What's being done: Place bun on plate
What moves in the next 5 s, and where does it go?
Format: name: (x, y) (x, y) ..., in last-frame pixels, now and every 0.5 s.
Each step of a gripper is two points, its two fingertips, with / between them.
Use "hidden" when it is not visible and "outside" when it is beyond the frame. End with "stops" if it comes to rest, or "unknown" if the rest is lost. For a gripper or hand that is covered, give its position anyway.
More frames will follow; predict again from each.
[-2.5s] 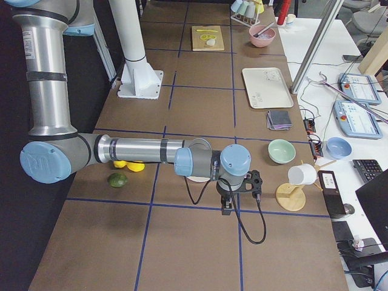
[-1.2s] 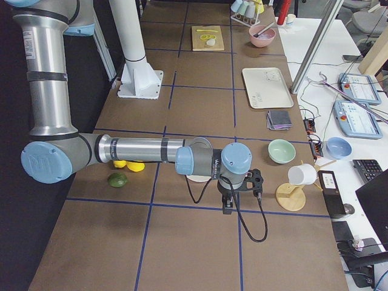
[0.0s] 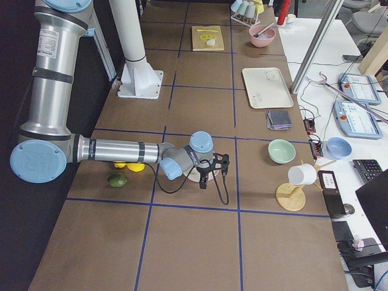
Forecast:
round cream plate: (201, 166) (201, 166) (201, 166) (203, 163) (208, 150) (218, 131) (225, 108) (222, 87) (219, 83) (216, 84) (213, 85)
robot's right gripper: (207, 168)/(205, 185) (203, 170)/(200, 186) (202, 174)/(199, 189) (201, 179)/(200, 183) (204, 170)/(203, 172) (213, 148)/(213, 149) (222, 118)/(222, 118) (216, 92)/(216, 93) (211, 89)/(211, 90) (209, 91)/(209, 92) (211, 87)/(208, 93)

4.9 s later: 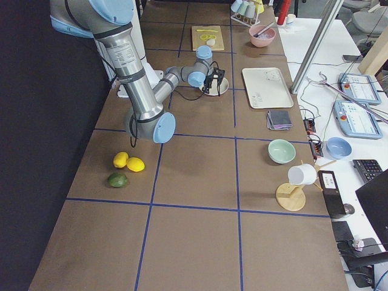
robot's left gripper: outside outside outside (214, 11)/(214, 16) (212, 28)/(212, 34) (213, 38)/(212, 44) (212, 40)/(211, 46) (212, 40)/(211, 45) (212, 42)/(212, 44) (212, 41)/(212, 43) (212, 39)/(212, 41)
robot's right gripper: (210, 90)/(208, 93) (216, 81)/(211, 92) (222, 84)/(219, 95) (228, 99)/(229, 111) (230, 125)/(235, 139) (224, 143)/(230, 160) (223, 147)/(228, 164) (223, 147)/(228, 165) (223, 147)/(228, 164) (223, 147)/(228, 165) (222, 150)/(226, 168)

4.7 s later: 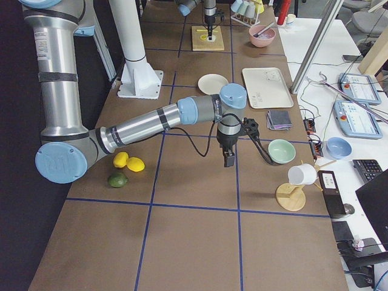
small white bun: (211, 38) (207, 53) (207, 65) (209, 75) (212, 84) stops
robot's left gripper: (212, 39)/(211, 41) (210, 45)/(210, 47) (205, 68)/(206, 70) (209, 81)/(210, 84) (212, 83)/(213, 86) (213, 84)/(214, 87) (215, 76)/(217, 85) (217, 56)/(218, 64) (222, 32)/(222, 39) (225, 9)/(223, 14) outside/(218, 0)
robot's right gripper: (223, 148)/(227, 166) (220, 153)/(224, 171) (217, 158)/(221, 177) (213, 162)/(216, 182) (213, 163)/(216, 183) (213, 163)/(216, 183) (212, 163)/(215, 183) (204, 175)/(206, 196) (205, 181)/(206, 203) stops

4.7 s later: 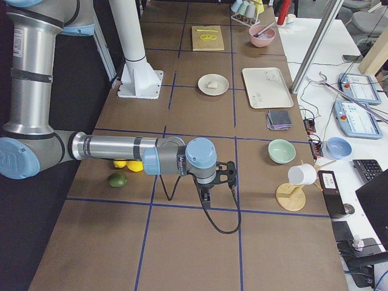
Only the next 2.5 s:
robot's left gripper: (223, 1)/(221, 7) outside stops

